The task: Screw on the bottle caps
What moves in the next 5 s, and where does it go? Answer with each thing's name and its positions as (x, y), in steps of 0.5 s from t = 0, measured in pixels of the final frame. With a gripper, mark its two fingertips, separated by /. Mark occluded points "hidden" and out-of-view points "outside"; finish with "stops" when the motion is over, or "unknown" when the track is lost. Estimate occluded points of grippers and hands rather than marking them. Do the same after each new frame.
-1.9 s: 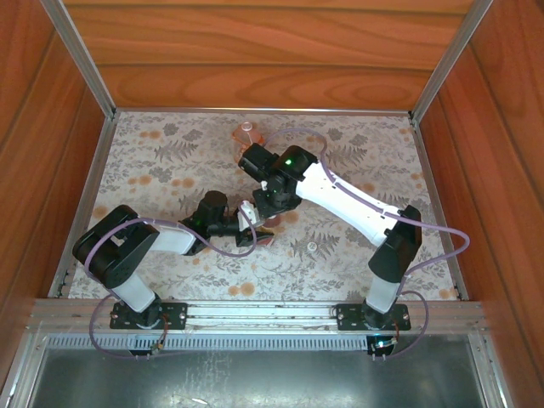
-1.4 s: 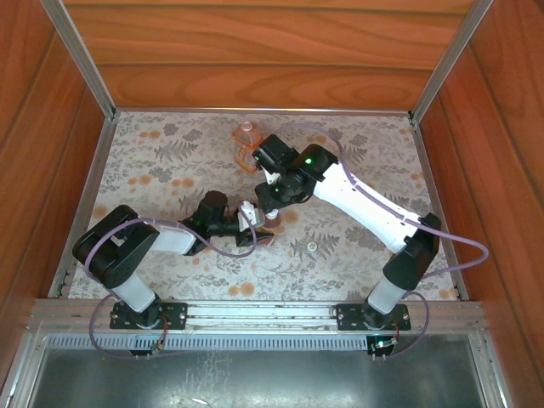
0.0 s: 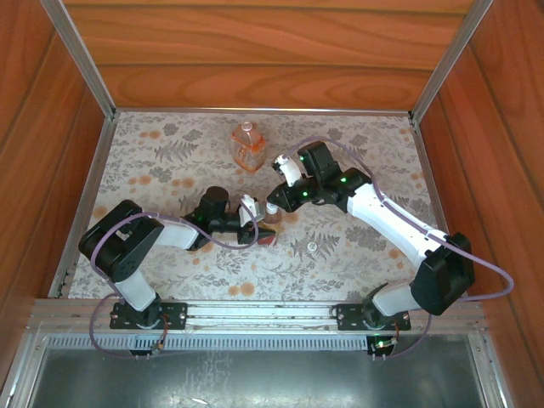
robot's right gripper: (268, 200)/(271, 198) (270, 201)/(272, 200) (272, 209)/(279, 205) (266, 201)/(270, 199) (274, 217)/(276, 216) (267, 203)/(274, 200) (274, 216)/(277, 214) (271, 218)/(283, 205) (274, 222)/(279, 206) (267, 214)/(270, 203) (268, 214)/(270, 206)

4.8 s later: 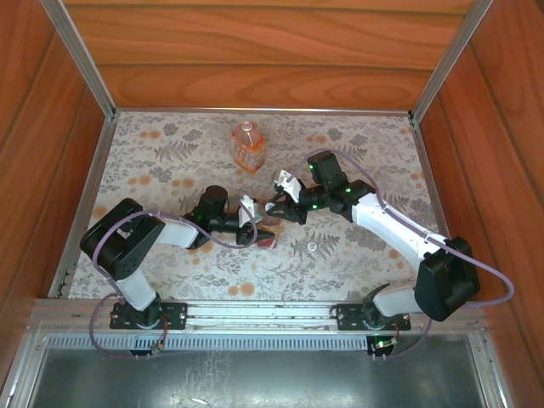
amber bottle with red label: (269, 229) (269, 228) (268, 227) (269, 212) (269, 219) (268, 225) (268, 221) (266, 201) (265, 199) (268, 222) (271, 232)
white bottle cap: (270, 207) (274, 208) (275, 207) (290, 198) (283, 201) (275, 205) (272, 199) hidden hidden (278, 208) (278, 219)
robot's left gripper: (272, 220)/(273, 235) (273, 218)/(274, 238) (269, 217)/(272, 234) (271, 197)/(279, 215) (274, 213)/(275, 231) (276, 222)/(272, 241) (276, 220)/(273, 239) (263, 183)/(274, 198) (264, 180)/(274, 196) (279, 212)/(279, 233) (280, 226)/(276, 246)
robot's right gripper: (267, 213)/(269, 206) (271, 214)/(272, 206) (272, 211)/(275, 204) (286, 197)/(293, 197) (277, 215)/(288, 194) (269, 212)/(271, 197) (267, 210)/(268, 202) (273, 173)/(280, 171) (275, 175)/(293, 172) (275, 215)/(281, 191) (274, 228)/(273, 213)

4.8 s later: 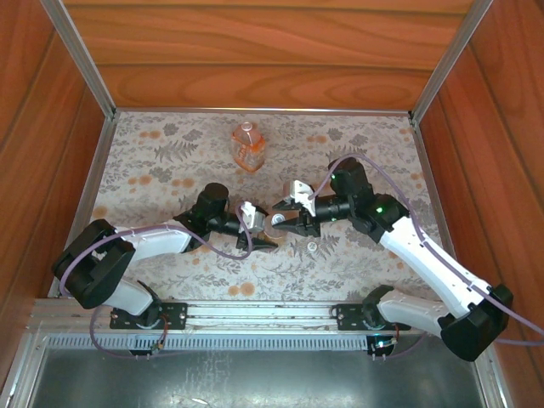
amber bottle with red label: (271, 233) (271, 231) (268, 190) (267, 208) (271, 229) (273, 238) (272, 237) (272, 234) (269, 212) (270, 193) (291, 183)
white bottle cap: (278, 220) (277, 217) (284, 179) (285, 196) (277, 213) (274, 220) (273, 218) (273, 213) (277, 194) (280, 179) hidden
robot's left gripper: (280, 225)/(277, 245) (279, 222)/(277, 242) (268, 182)/(279, 198) (272, 193)/(280, 211) (282, 221)/(279, 241) (282, 229)/(277, 249) (281, 228)/(276, 248) (280, 224)/(277, 244) (268, 187)/(276, 205) (267, 186)/(275, 204) (263, 186)/(275, 215)
robot's right gripper: (274, 226)/(274, 210) (273, 222)/(274, 213) (279, 175)/(286, 172) (274, 178)/(292, 166) (276, 219)/(280, 196) (271, 222)/(271, 204) (270, 226)/(269, 210) (270, 220)/(270, 211) (273, 181)/(279, 176) (277, 178)/(284, 177) (296, 164)/(304, 162)

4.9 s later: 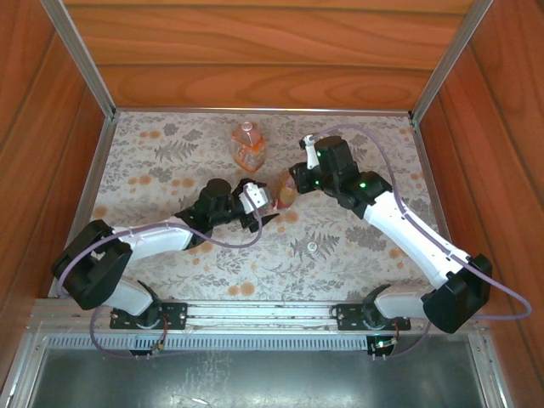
amber bottle with red label: (286, 190) (311, 156) stops
clear bottle with orange label: (248, 148) (248, 148) (248, 148) (248, 148) (248, 148) (248, 148) (246, 150) (249, 169) (262, 199) (268, 214) (269, 217)
robot's left gripper: (267, 186)/(278, 214) (246, 192)/(262, 218) (241, 188)/(260, 213) (223, 187)/(245, 208) (216, 189)/(238, 209) (218, 191)/(239, 211) (218, 192)/(239, 213) (218, 191)/(239, 212) (231, 189)/(246, 214) (256, 195)/(261, 220) (264, 204)/(265, 222)
robot's right gripper: (292, 170)/(300, 168) (309, 136)/(318, 135) (312, 136)/(322, 134) (298, 134)/(323, 124) (249, 152)/(268, 133) (242, 144)/(256, 130) (243, 142)/(252, 132) (249, 165)/(254, 152) (264, 195)/(265, 181) (274, 212)/(273, 197) (275, 215)/(274, 200)

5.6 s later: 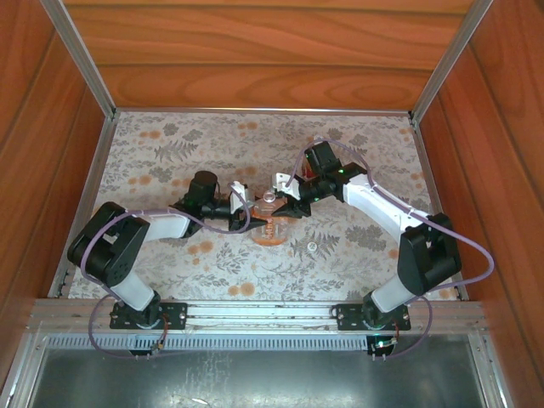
clear bottle with orange label: (269, 220) (268, 220) (270, 218) (279, 221) stops
robot's left gripper: (265, 204)/(267, 223) (264, 204)/(266, 219) (260, 202)/(264, 218) (274, 207)/(278, 223) stops
robot's right gripper: (273, 214)/(272, 200) (273, 218)/(275, 193) (286, 208)/(305, 189) (305, 218)/(330, 212) (308, 233)/(332, 228) (307, 239)/(324, 235) (307, 245)/(321, 242) (307, 247)/(317, 245) (306, 247)/(315, 245) (308, 243)/(317, 241) (304, 226)/(313, 223)

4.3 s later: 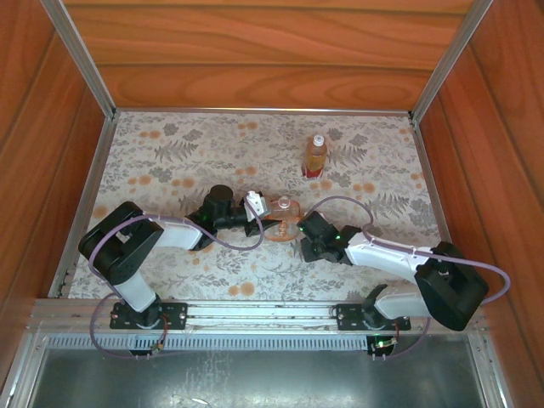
robot's right gripper: (307, 247)/(316, 245) (307, 234)/(316, 232) (297, 213)/(306, 208) (285, 200)/(293, 194) (283, 202)/(291, 196) (281, 201)/(289, 194) (281, 200)/(289, 194) (280, 202)/(290, 195) (275, 202)/(293, 189) (289, 194)/(300, 190) (286, 194)/(293, 191)

